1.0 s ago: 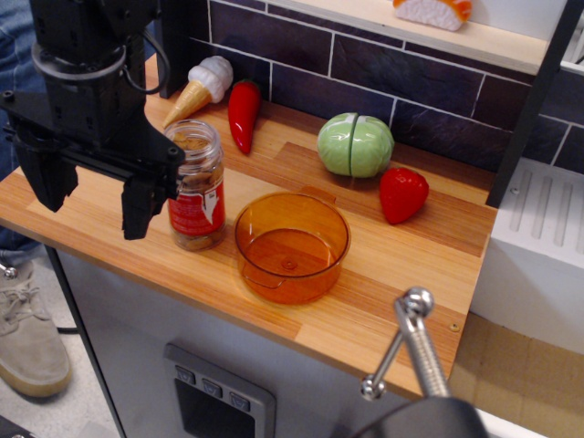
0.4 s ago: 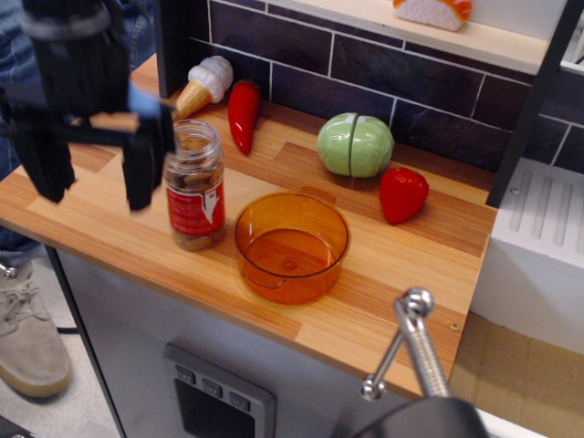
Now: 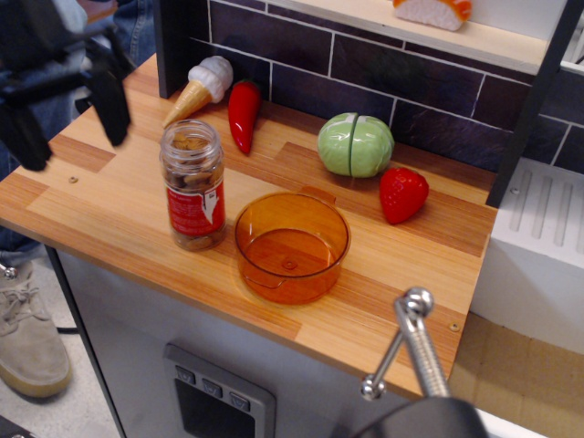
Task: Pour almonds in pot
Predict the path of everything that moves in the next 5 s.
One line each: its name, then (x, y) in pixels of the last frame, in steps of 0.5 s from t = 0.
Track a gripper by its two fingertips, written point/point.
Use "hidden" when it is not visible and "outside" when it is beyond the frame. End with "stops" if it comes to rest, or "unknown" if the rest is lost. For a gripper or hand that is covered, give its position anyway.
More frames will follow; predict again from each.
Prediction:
clear almond jar with red label: (194, 186) (194, 186) (194, 186) (196, 190) (205, 207) (210, 199) (223, 149) (260, 132) (291, 132) (306, 147) (312, 141)
brown almonds: (194, 192) (194, 192) (194, 192) (196, 195) (205, 212) (210, 203) (223, 152) (261, 135) (294, 138) (308, 157) (316, 160)
black robot gripper: (36, 169)/(118, 144) (44, 160)/(113, 125) (93, 173)/(148, 143) (130, 203)/(186, 170) (162, 214)/(223, 181) (169, 215)/(228, 183) (184, 168)/(243, 136) (222, 148)/(277, 118) (256, 143)/(310, 111) (271, 149)/(323, 121) (279, 137)/(330, 111)

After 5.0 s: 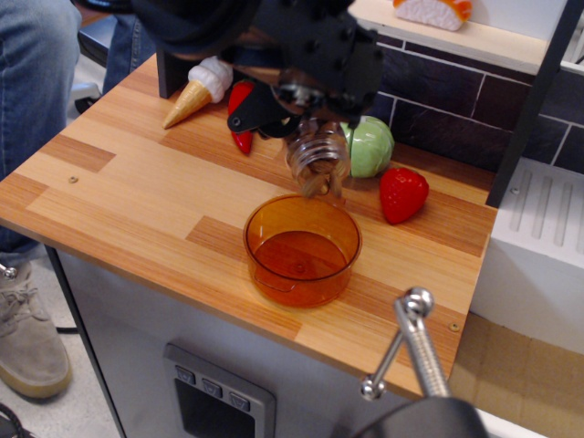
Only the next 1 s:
brown almonds: (316, 160) (311, 179) (305, 276)

